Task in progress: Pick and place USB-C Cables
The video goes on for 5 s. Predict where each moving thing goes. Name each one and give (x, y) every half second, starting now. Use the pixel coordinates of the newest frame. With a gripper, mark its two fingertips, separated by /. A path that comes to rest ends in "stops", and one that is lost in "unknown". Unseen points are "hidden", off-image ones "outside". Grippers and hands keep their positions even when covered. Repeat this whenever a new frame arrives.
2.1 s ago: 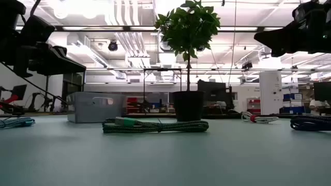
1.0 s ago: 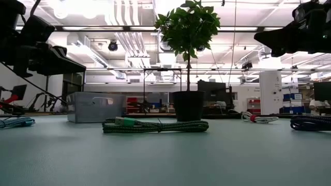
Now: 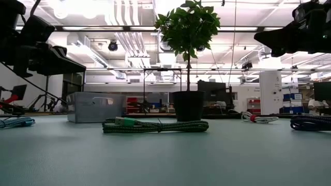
left gripper: (85, 69)/(85, 68) (86, 69)/(86, 68) (86, 70)/(86, 68) (86, 49)/(86, 47) (85, 28)/(85, 26) (85, 20)/(85, 18) (85, 20)/(85, 18) (85, 19)/(84, 17) (78, 9)/(77, 7) (73, 2)/(72, 0) (72, 2)/(71, 0)
right gripper: (254, 36)/(255, 38) (254, 36)/(255, 38) (254, 36)/(255, 38) (253, 27)/(253, 29) (251, 18)/(250, 21) (238, 16)/(237, 18) (218, 18)/(218, 20) (196, 5)/(196, 8) (174, 8)/(174, 11) (155, 14)/(156, 18) (159, 44)/(159, 46)

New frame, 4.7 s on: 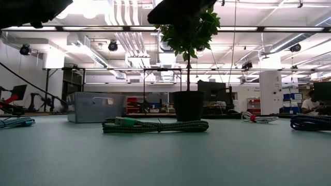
right gripper: (148, 18)/(149, 21) (166, 62)/(166, 63) (171, 94)/(170, 92) (157, 102)/(155, 100) (137, 98)/(131, 93) (113, 82)/(104, 73) (95, 68)/(84, 58) (104, 77)/(95, 70) (125, 103)/(120, 98) (128, 126)/(127, 121) (117, 130)/(119, 126)

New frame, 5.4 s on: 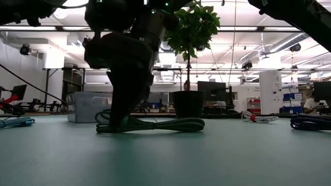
green braided USB cable: (149, 124) (124, 89) (109, 74) (94, 58) (102, 65) (101, 70) (98, 71) (100, 75) (103, 84) (102, 91) (102, 91)
right gripper: (112, 130)/(114, 128) (89, 79)/(91, 76) (86, 60)/(88, 59) (83, 42)/(85, 42) (94, 47)/(96, 48) (95, 51)/(97, 51) (92, 52)/(94, 53) (93, 58)/(95, 58) (95, 69)/(97, 69) (94, 77)/(96, 77) (94, 77)/(96, 77)

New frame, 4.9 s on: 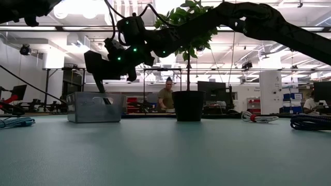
green braided USB cable: (102, 91) (102, 91) (102, 91) (101, 93) (98, 104) (96, 115) stops
left gripper: (66, 0)/(65, 0) (66, 0)/(65, 0) (66, 0)/(65, 0) (66, 0)/(65, 0) (66, 0)/(65, 0) (66, 0)/(65, 0) (66, 0)/(65, 0) (68, 0)/(67, 0) (73, 2)/(72, 1) (81, 10)/(80, 8) (93, 12)/(92, 9)
right gripper: (94, 77)/(96, 77) (94, 77)/(96, 77) (94, 77)/(96, 77) (94, 77)/(97, 77) (94, 77)/(99, 78) (94, 77)/(100, 78) (93, 74)/(98, 75) (98, 65)/(101, 65) (117, 48)/(119, 49) (153, 29)/(155, 31) (190, 14)/(192, 17)

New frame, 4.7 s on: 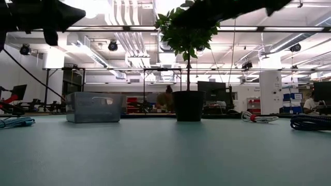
left gripper: (85, 14)/(85, 11) (98, 11)/(97, 8) (106, 6)/(105, 4) (107, 0)/(106, 0) outside (29, 74)/(23, 73) (17, 99)/(3, 96) (18, 114)/(0, 110) (20, 120)/(0, 118) (21, 126)/(1, 122) (19, 126)/(6, 124)
right gripper: (171, 22)/(173, 25) (203, 9)/(204, 12) (230, 1)/(230, 3) (244, 0)/(245, 1) (249, 0)/(250, 0) outside outside outside outside outside outside

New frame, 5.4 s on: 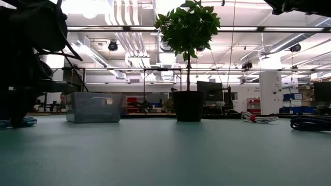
light blue braided USB cable: (12, 123) (13, 115) (36, 69) (82, 53) (97, 59) (97, 67) (97, 75) (96, 84) (96, 90) (96, 97) (95, 102)
left gripper: (17, 127)/(10, 125) (18, 119)/(12, 117) (59, 73)/(54, 70) (96, 57)/(92, 55) (107, 59)/(103, 59) (105, 68)/(102, 67) (102, 77)/(99, 76) (101, 85)/(98, 84) (100, 91)/(97, 91) (99, 97)/(96, 97) (97, 102)/(94, 101)

